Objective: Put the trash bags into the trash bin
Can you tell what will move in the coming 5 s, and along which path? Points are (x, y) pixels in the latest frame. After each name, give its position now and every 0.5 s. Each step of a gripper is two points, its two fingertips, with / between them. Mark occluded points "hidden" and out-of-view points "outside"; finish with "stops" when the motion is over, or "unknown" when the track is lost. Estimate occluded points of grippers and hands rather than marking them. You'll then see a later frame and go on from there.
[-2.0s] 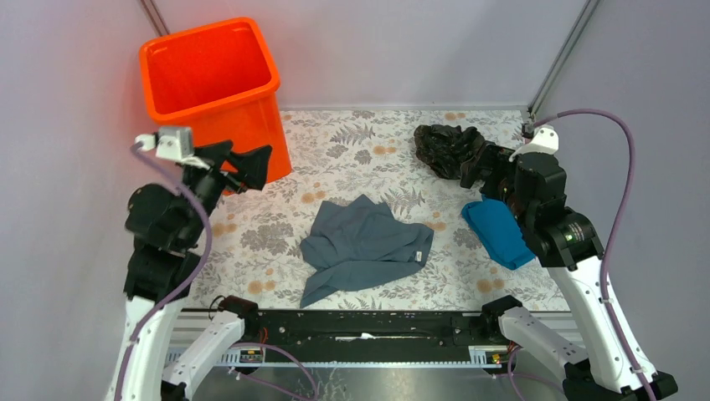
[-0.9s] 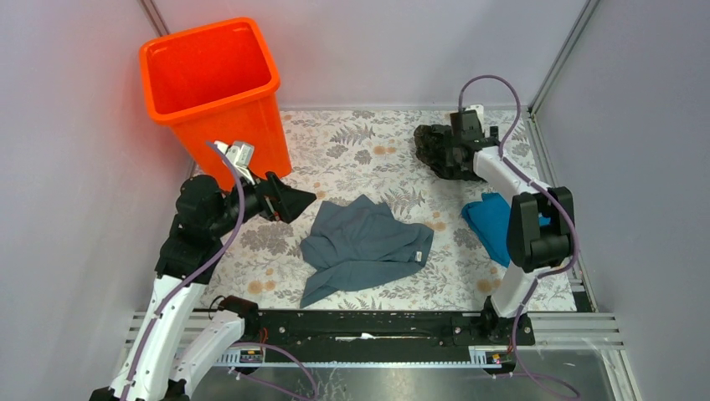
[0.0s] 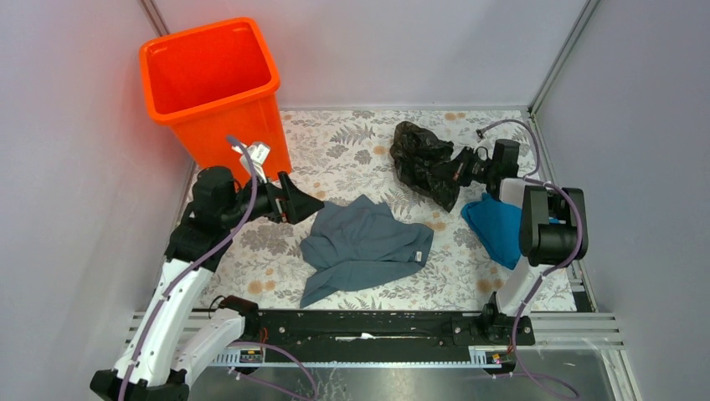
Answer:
black trash bag: (425, 164) (427, 177) (438, 200) (438, 175) (421, 188) (420, 192) (419, 194) (408, 198) (377, 209) stops
robot's left gripper: (304, 199)/(324, 202) (336, 219)/(352, 220) (347, 206)/(361, 208) (363, 177)/(367, 177) (406, 170)/(409, 163) (408, 168)/(412, 162) (403, 172)/(407, 166) (399, 155)/(399, 155) (322, 201)/(322, 201) (313, 226)/(313, 226) (320, 209)/(320, 209)
robot's right gripper: (433, 172)/(433, 172) (434, 168)/(434, 168) (440, 151)/(440, 151) (445, 130)/(445, 130) (422, 148)/(422, 148) (419, 156)/(419, 156) (420, 157)/(420, 157) (416, 161)/(421, 161) (418, 168)/(438, 175) (406, 195)/(426, 203) (404, 195)/(423, 202)

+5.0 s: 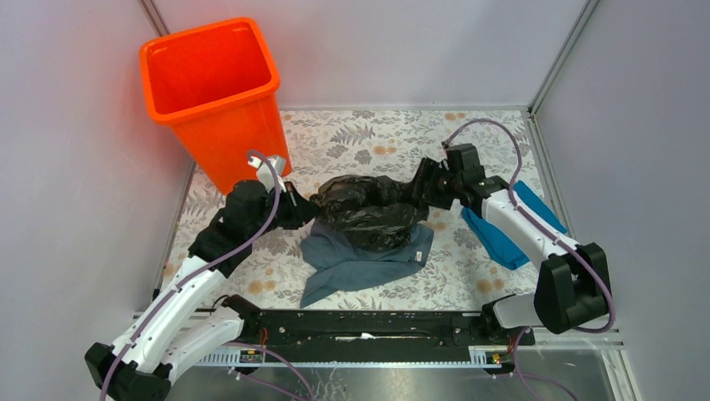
black trash bag: (372, 210) (372, 211) (372, 211) (372, 210) (375, 203) (413, 128) (436, 66) (420, 117) (423, 119) (438, 98) (431, 113)
robot's left gripper: (320, 208)/(320, 208) (316, 210)/(316, 210) (324, 213)/(324, 213) (320, 208)/(320, 208) (327, 201)/(327, 201) (370, 79)/(370, 79) (350, 60)/(350, 60) (364, 130)/(364, 130) (367, 121)/(367, 121) (384, 70)/(384, 70) (362, 177)/(362, 177)
robot's right gripper: (404, 194)/(424, 201) (427, 195)/(445, 215) (416, 196)/(417, 202) (412, 190)/(418, 213) (409, 193)/(409, 193) (481, 75)/(481, 75) (507, 34)/(507, 34) (465, 121)/(465, 121) (481, 108)/(481, 108) (496, 48)/(496, 48) (462, 166)/(462, 166)

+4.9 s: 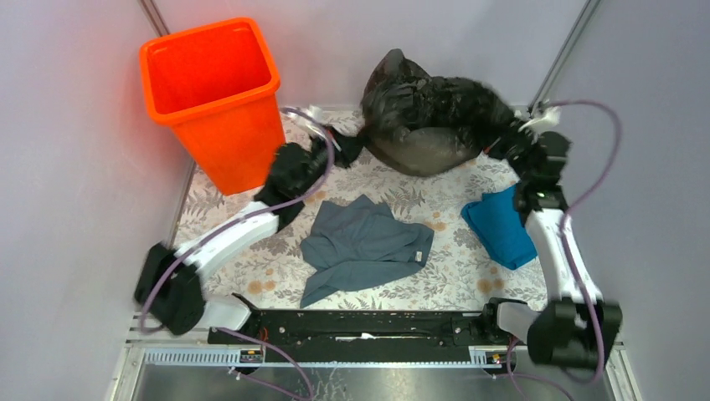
black trash bag: (430, 115) (434, 107) (421, 131) (413, 153) (410, 161) (408, 166) (411, 164) (409, 165) (411, 155) (405, 158) (400, 158)
robot's left gripper: (367, 137)/(367, 137) (383, 86)/(383, 86) (360, 169)/(360, 169) (338, 184)/(359, 188) (398, 122)/(428, 136) (401, 152)/(424, 159) (408, 101)/(433, 111) (408, 141)/(435, 149) (422, 127)/(422, 127) (392, 74)/(392, 74) (438, 98)/(438, 98)
robot's right gripper: (476, 129)/(476, 129) (494, 70)/(494, 70) (468, 152)/(468, 152) (472, 151)/(472, 151) (469, 152)/(469, 152) (467, 151)/(467, 151) (468, 142)/(468, 142) (469, 140)/(469, 140) (469, 141)/(469, 141) (465, 118)/(465, 118) (430, 122)/(430, 122)

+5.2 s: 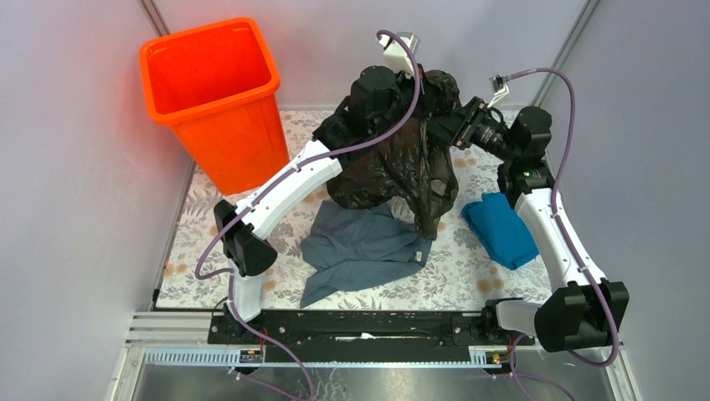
black trash bag: (399, 155) (401, 153) (404, 153) (402, 152) (408, 155) (409, 162) (407, 170) (407, 171) (412, 172) (426, 175) (464, 177)
orange trash bin: (217, 103) (217, 103) (217, 103) (217, 103) (217, 103) (217, 103) (217, 103) (217, 103) (221, 103) (240, 103) (283, 106)
robot's left gripper: (440, 89)/(440, 89) (442, 89)/(442, 89) (442, 85)/(442, 85) (436, 86)/(445, 87) (319, 115)/(356, 120) (245, 66)/(286, 59) (257, 77)/(292, 73) (264, 75)/(283, 75) (274, 74)/(281, 75) (295, 84)/(303, 85) (359, 106)/(366, 108)
robot's right gripper: (423, 123)/(427, 124) (406, 132)/(419, 131) (408, 132)/(426, 133) (413, 132)/(413, 132) (431, 142)/(431, 142) (430, 156)/(430, 156) (429, 162)/(429, 162) (429, 161)/(429, 161) (438, 156)/(438, 156) (455, 147)/(455, 147) (501, 128)/(501, 128)

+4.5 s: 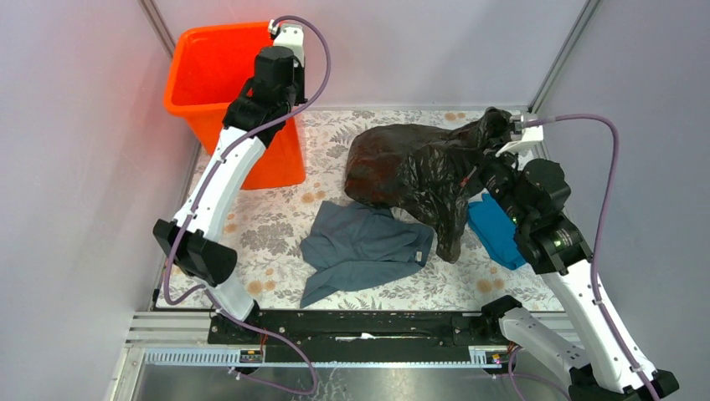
black trash bag: (424, 175) (462, 177) (500, 178) (508, 120) (447, 57) (433, 49) (464, 68) (435, 67) (375, 53) (369, 59) (362, 66)
orange trash bin: (237, 103) (280, 106) (323, 109) (330, 110) stops
robot's left gripper: (293, 83)/(300, 84) (357, 105)/(364, 107) (368, 111)/(388, 119) (315, 107)/(351, 124) (292, 183)/(321, 202) (302, 118)/(334, 132) (382, 92)/(402, 100) (324, 10)/(325, 10) (296, 19)/(299, 19) (296, 72)/(328, 74) (287, 74)/(324, 77)
robot's right gripper: (453, 148)/(453, 148) (499, 129)/(499, 129) (525, 112)/(525, 112) (522, 17)/(522, 17) outside outside outside outside outside outside (391, 1)/(391, 1)

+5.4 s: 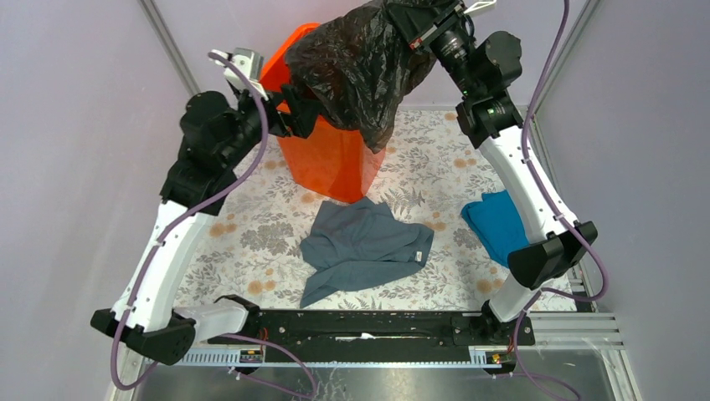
black trash bag: (358, 70) (350, 72) (342, 75) (340, 75) (343, 73) (345, 71) (344, 75) (341, 77) (340, 75) (328, 64) (323, 67)
robot's left gripper: (287, 94)/(321, 102) (305, 52)/(337, 54) (277, 73)/(305, 67) (308, 64)/(331, 74) (331, 99)/(365, 108) (330, 100)/(330, 100) (307, 94)/(307, 94) (284, 94)/(284, 94) (286, 95)/(286, 95) (233, 60)/(233, 60) (224, 71)/(224, 71)
robot's right gripper: (388, 5)/(388, 5) (363, 13)/(363, 13) (323, 34)/(323, 34) (332, 26)/(332, 26) (321, 32)/(321, 32) (323, 43)/(324, 44) (336, 67)/(360, 68) (370, 93)/(396, 85) (338, 94)/(356, 89) (360, 67)/(360, 67) (394, 91)/(413, 90)

